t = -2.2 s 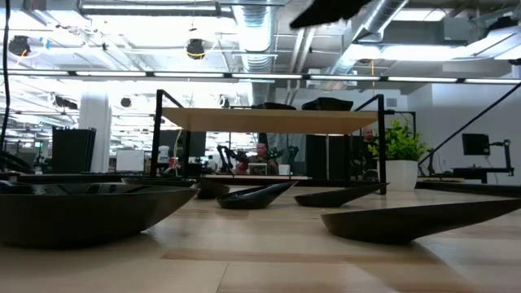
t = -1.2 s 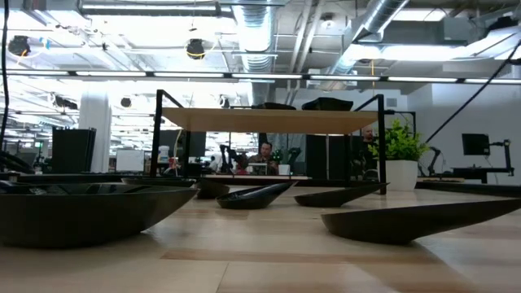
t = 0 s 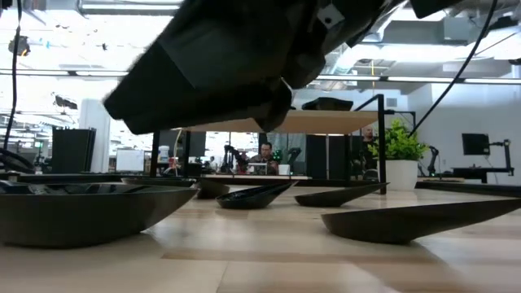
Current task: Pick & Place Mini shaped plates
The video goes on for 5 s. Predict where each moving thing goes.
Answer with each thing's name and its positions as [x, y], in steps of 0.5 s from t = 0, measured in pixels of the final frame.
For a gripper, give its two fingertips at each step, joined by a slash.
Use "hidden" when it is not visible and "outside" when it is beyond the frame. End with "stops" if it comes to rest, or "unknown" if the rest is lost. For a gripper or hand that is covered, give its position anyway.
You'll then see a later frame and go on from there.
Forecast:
black teardrop mini plate: [91, 215] [91, 215] [91, 215] [91, 215] [91, 215] [82, 217] [74, 219] [57, 223] stops
robot's right gripper: [113, 112]/[130, 126] [137, 144]/[148, 154] [149, 157]/[159, 166] [155, 168]/[164, 175] [153, 172]/[162, 178] [138, 175]/[148, 182] [146, 185]/[154, 193] [140, 177]/[149, 188] [140, 175]/[149, 188] [145, 178]/[153, 192] [149, 175]/[157, 190]

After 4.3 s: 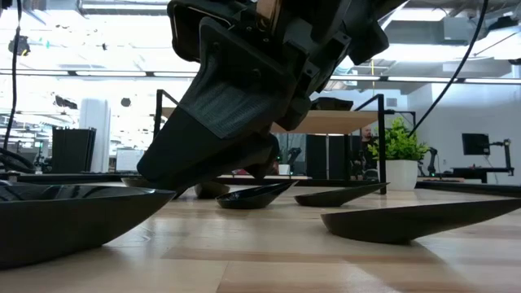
robot's right gripper: [142, 176]/[150, 189] [146, 175]/[154, 190] [153, 171]/[163, 192] [148, 153]/[167, 201] [142, 187]/[163, 223] [126, 191]/[152, 229] [122, 194]/[151, 234] [123, 196]/[149, 232] [125, 201]/[143, 225] [111, 185]/[131, 211] [125, 202]/[144, 226]

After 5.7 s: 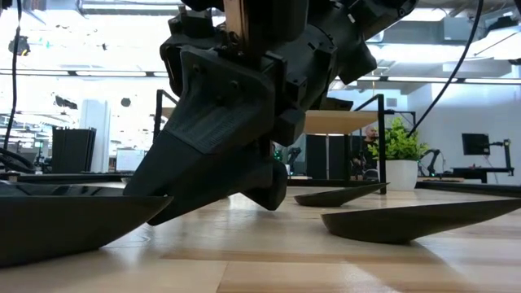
black teardrop mini plate: [52, 224] [53, 225] [51, 228] [52, 228] [57, 209] [80, 123] [102, 37] hidden [273, 0] [281, 50] [281, 66]
robot's right gripper: [128, 204]/[140, 220] [130, 205]/[140, 218] [131, 202]/[141, 217] [131, 202]/[141, 217] [136, 208]/[138, 211] [140, 201]/[142, 205] [158, 77]/[159, 79] outside outside [291, 51]/[291, 51] [291, 78]/[291, 78]

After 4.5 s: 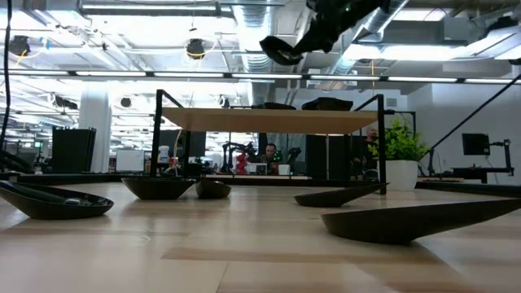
black teardrop mini plate: [281, 50] [281, 66] [281, 82] [280, 92] [279, 94] [280, 95] [281, 97] [280, 101] [278, 107] stops
robot's right gripper: [291, 51]/[291, 51] [291, 78]/[291, 78] [287, 92]/[287, 92] [282, 92]/[282, 92] [280, 91]/[280, 91] [281, 92]/[281, 92] [283, 92]/[283, 92] [284, 92]/[282, 93] [277, 86]/[275, 87] [281, 35]/[279, 37] outside

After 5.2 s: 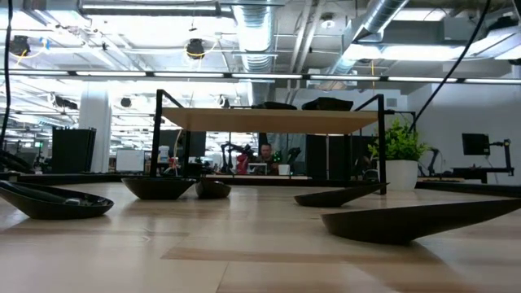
robot's left gripper: outside outside [181, 61]/[180, 48] [161, 92]/[153, 87] [140, 150]/[130, 151] [130, 170]/[118, 172] [133, 172]/[120, 177] [133, 178]/[119, 183] [134, 181]/[120, 186] [129, 184]/[120, 187] [128, 182]/[127, 183]
robot's right gripper: outside outside [378, 22]/[372, 30] [383, 94]/[379, 99] [364, 118]/[361, 123] [366, 120]/[363, 126] [367, 120]/[363, 126] [375, 118]/[371, 124] stops

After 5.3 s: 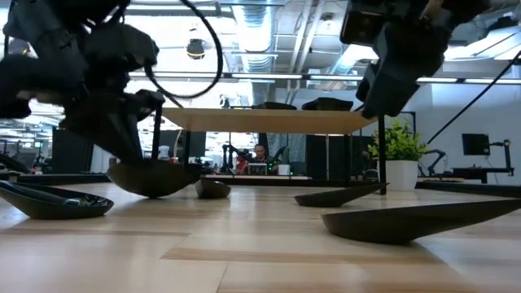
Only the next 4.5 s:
black squarish mini dish: [153, 178] [161, 119] [190, 73] [177, 83] [199, 106] [186, 85] stops
robot's left gripper: [137, 163]/[136, 163] [145, 99]/[144, 98] [175, 49]/[174, 48] [154, 62]/[153, 62] [169, 85]/[168, 85] [148, 64]/[147, 64] stops
robot's right gripper: [368, 110]/[364, 117] [328, 70]/[326, 79] [299, 20]/[297, 32] [281, 45]/[282, 55] [266, 76]/[269, 85] [223, 88]/[227, 97] [215, 79]/[222, 104] [212, 80]/[220, 104] [214, 72]/[222, 99] [213, 95]/[222, 120]

